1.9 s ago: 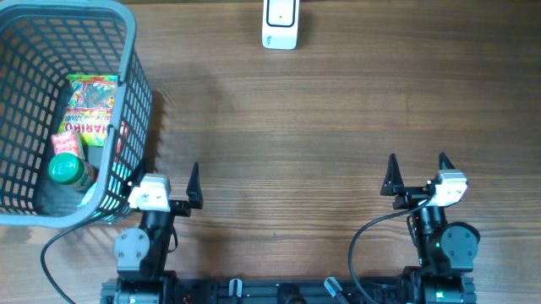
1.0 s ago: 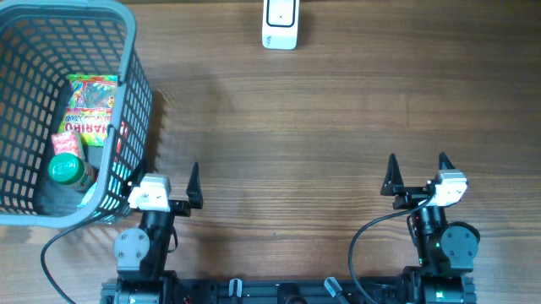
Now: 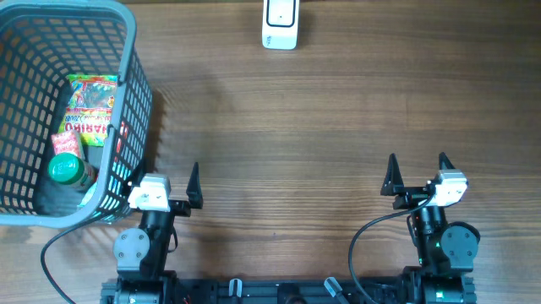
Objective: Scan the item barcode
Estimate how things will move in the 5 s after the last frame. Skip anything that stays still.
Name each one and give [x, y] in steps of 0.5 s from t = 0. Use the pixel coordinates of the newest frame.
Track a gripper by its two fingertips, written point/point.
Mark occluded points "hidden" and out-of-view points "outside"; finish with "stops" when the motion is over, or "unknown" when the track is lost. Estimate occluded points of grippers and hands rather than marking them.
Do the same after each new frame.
jar with green lid: [72, 171] [72, 171] [72, 171] [72, 171] [72, 171] [72, 171] [72, 171] [75, 171] [93, 99] [220, 84] [280, 109]
robot's left gripper: [149, 160]/[194, 163] [148, 158]/[194, 163] [169, 140]/[214, 163] [150, 81]/[191, 87] [13, 142]/[36, 93] [41, 183]/[62, 141] [52, 186]/[73, 147] [72, 183]/[84, 160] [7, 108]/[17, 79] [212, 90]/[236, 74] [328, 135]/[352, 131]

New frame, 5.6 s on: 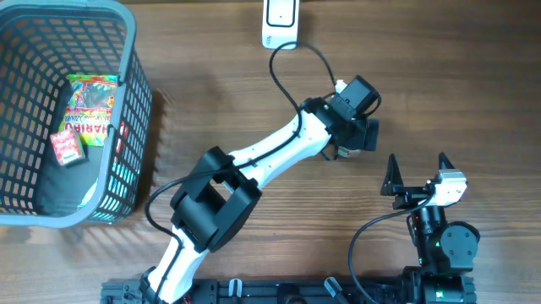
light teal wipes pack: [103, 191] [103, 191] [103, 191] [103, 191] [97, 187] [100, 114] [206, 98] [284, 151] [282, 161] stops
robot's left gripper: [334, 132]/[374, 138] [104, 58]/[158, 27] [56, 165]/[76, 121] [97, 184]/[122, 150] [112, 186]/[113, 185] [32, 84]/[32, 83] [252, 91]/[253, 91] [295, 152]/[300, 152] [158, 48]/[219, 32] [41, 150]/[60, 102] [90, 195]/[93, 156]

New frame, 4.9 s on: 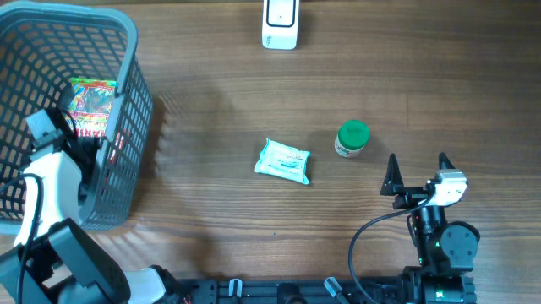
small pink tissue pack: hidden hidden hidden hidden [183, 90] hidden hidden hidden [235, 139] stops
robot's left gripper: [90, 196]/[94, 155] [80, 180]/[80, 140] [78, 179]/[78, 146] [65, 154]/[65, 154] [105, 102]/[105, 102] [243, 154]/[243, 154] [223, 163]/[256, 150] [211, 112]/[255, 99] [20, 125]/[42, 74] [84, 141]/[92, 102] [97, 141]/[106, 104]

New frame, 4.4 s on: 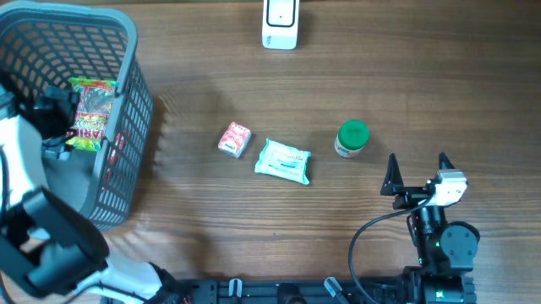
Haribo candy bag: [88, 114] [88, 111] [77, 106] [80, 97] [193, 96] [287, 96] [303, 103] [300, 108] stops
robot's left gripper: [72, 142]/[79, 101] [96, 144]/[104, 107] [107, 132]/[107, 131] [12, 99]/[12, 99] [173, 85]/[173, 85] [293, 102]/[293, 102] [299, 110]/[317, 113] [286, 85]/[311, 87] [301, 82]/[301, 82] [287, 108]/[287, 108] [266, 87]/[296, 86]

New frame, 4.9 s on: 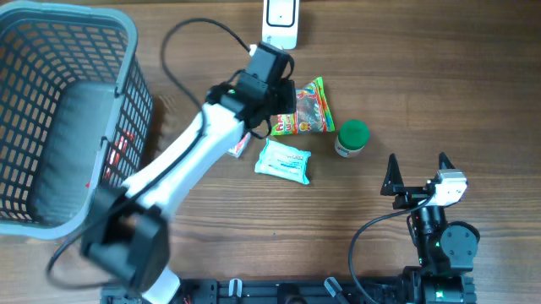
robot's left gripper: [280, 94]/[291, 93] [226, 65]/[278, 68] [180, 64]/[242, 84] [52, 54]/[126, 38] [45, 104]/[59, 64] [89, 165]/[79, 123] [116, 178]/[99, 144] [114, 169]/[113, 166] [121, 172]/[112, 152] [125, 161]/[121, 147] [124, 165]/[119, 150]

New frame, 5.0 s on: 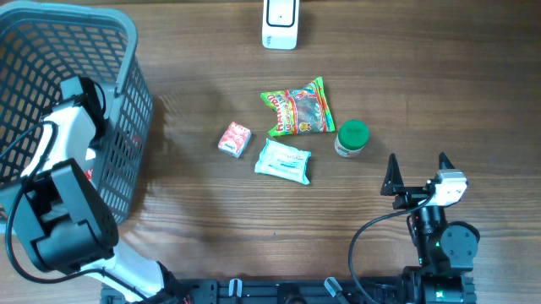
red stick sachet: [112, 158] [87, 141] [63, 125] [144, 97] [270, 105] [320, 114] [307, 91] [297, 72] hidden [271, 23] [276, 31]
robot's left gripper: [124, 165]/[119, 150] [118, 161]/[118, 161] [63, 128]/[63, 128] [147, 93]/[147, 92] [299, 111]/[299, 111] [320, 121]/[320, 121] [320, 120]/[320, 120] [275, 36]/[275, 36] [268, 25]/[268, 25] [278, 38]/[278, 38] [277, 33]/[277, 33]

